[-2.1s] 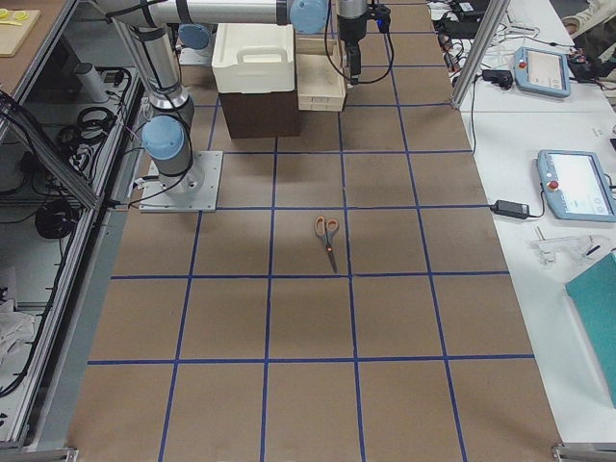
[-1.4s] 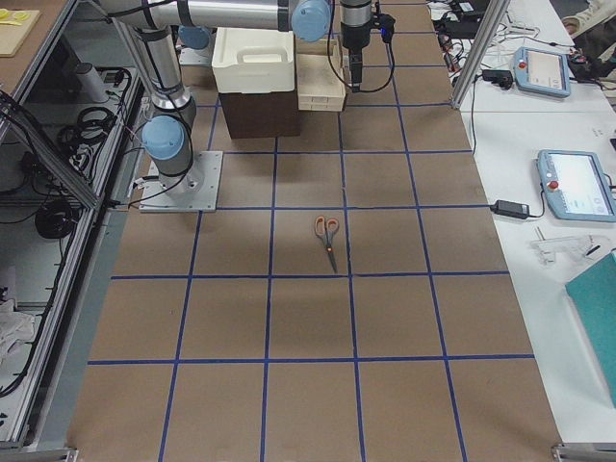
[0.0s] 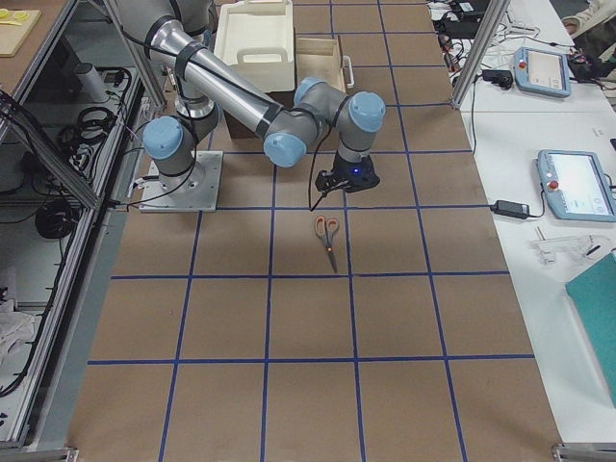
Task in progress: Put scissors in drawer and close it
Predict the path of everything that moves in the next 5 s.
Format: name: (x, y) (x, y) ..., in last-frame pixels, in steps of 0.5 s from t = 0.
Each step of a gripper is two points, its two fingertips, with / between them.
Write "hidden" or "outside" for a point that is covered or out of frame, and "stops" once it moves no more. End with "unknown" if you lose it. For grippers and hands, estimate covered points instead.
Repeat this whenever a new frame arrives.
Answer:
orange-handled scissors: (328, 239) (328, 239) (328, 239) (328, 239) (328, 239) (328, 239) (328, 240) (331, 231) (338, 202) (345, 174) (348, 142)
robot's right gripper: (351, 188)/(324, 194) (342, 213)/(314, 217) (337, 232)/(312, 236) (337, 239)/(313, 242) (337, 240)/(314, 243) (334, 240)/(316, 243) (331, 241)/(320, 243) (331, 241)/(322, 243) (343, 234)/(333, 236) (351, 191)/(341, 193) (351, 134)/(342, 137)

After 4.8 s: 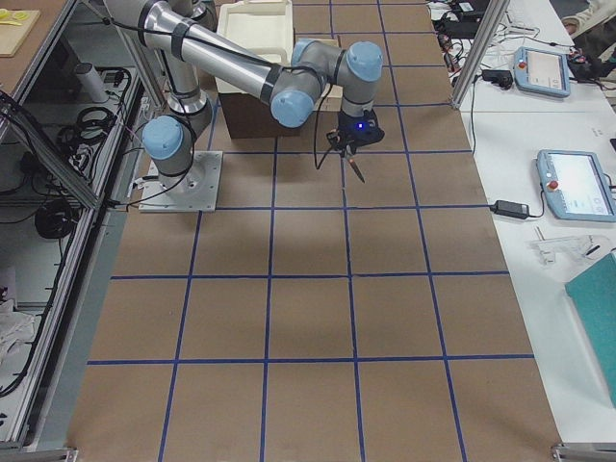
orange-handled scissors: (349, 154) (344, 116) (339, 78) (335, 60) (330, 62) (325, 65) (320, 69) (317, 72) stops
robot's right gripper: (352, 151)/(342, 153) (349, 98)/(340, 100) (342, 67)/(333, 69) (337, 55)/(329, 56) (332, 60)/(324, 61) (329, 63)/(321, 64) (323, 68)/(315, 68) (321, 72)/(313, 72) (320, 75)/(312, 75) (330, 67)/(313, 68) (347, 51)/(323, 55)

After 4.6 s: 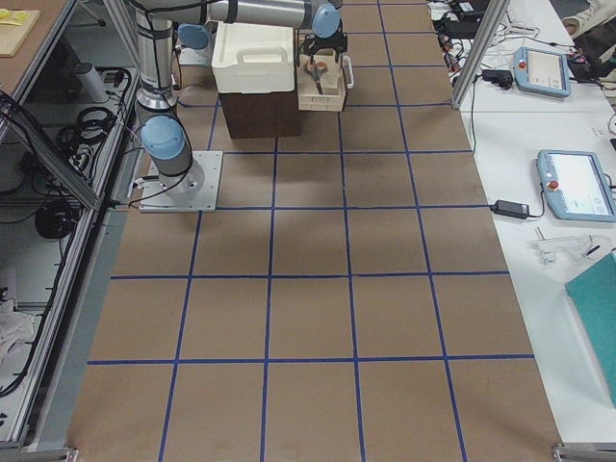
orange-handled scissors: (317, 74) (317, 74) (317, 74) (317, 74) (317, 74) (317, 74) (317, 74) (315, 74) (312, 74) (303, 74) (297, 74)
wooden drawer with white handle: (321, 74) (321, 74) (321, 74) (321, 74) (321, 74) (321, 74) (321, 74) (319, 74) (317, 74) (308, 74) (300, 74)
robot's left gripper: outside outside outside outside/(349, 6) (363, 17)/(367, 30) (371, 50)/(376, 65) (363, 67)/(368, 82) (354, 69)/(357, 84) (347, 65)/(353, 80) (338, 64)/(344, 79) (330, 61)/(336, 77)
robot's right gripper: (333, 64)/(314, 65) (348, 53)/(324, 57) (347, 67)/(326, 78) (336, 71)/(327, 86) (337, 63)/(335, 80) (339, 56)/(343, 73) stops

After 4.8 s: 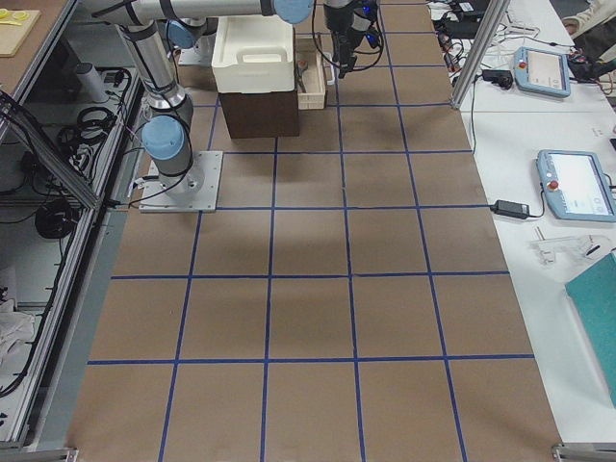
wooden drawer with white handle: (302, 74) (295, 74) (287, 74) (279, 74) stops
robot's left gripper: (333, 62)/(339, 77) (324, 61)/(329, 77) (317, 59)/(323, 75) (311, 58)/(316, 75) (305, 58)/(310, 75) (309, 60)/(314, 76) (323, 59)/(328, 74) (335, 24)/(333, 38) outside outside outside

